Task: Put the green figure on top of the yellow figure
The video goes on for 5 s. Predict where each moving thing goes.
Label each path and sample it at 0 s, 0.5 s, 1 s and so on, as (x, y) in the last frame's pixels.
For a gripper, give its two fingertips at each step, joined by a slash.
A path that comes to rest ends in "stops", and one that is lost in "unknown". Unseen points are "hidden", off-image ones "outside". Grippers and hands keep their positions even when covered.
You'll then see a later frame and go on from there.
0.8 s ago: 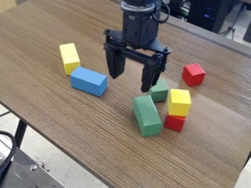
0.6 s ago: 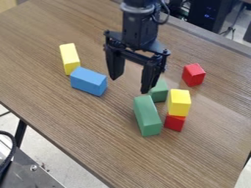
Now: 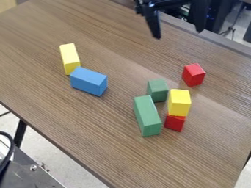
green cube: (158, 91) (158, 91) (158, 91) (159, 91) (151, 77) (143, 58) (151, 46) (165, 52) (176, 81) (182, 94) (183, 94)
long green block: (147, 116) (147, 116) (148, 116) (148, 117) (148, 120) (148, 124) stops
black robot gripper: (158, 38)/(199, 31) (156, 35)/(194, 32) (151, 63)/(184, 62) (147, 90)/(174, 92) (138, 85)/(163, 86) (131, 71)/(156, 70) (137, 59)/(164, 60) (149, 65)/(178, 68) (160, 91)/(187, 99) (165, 102)/(192, 111) (161, 91)/(196, 99)

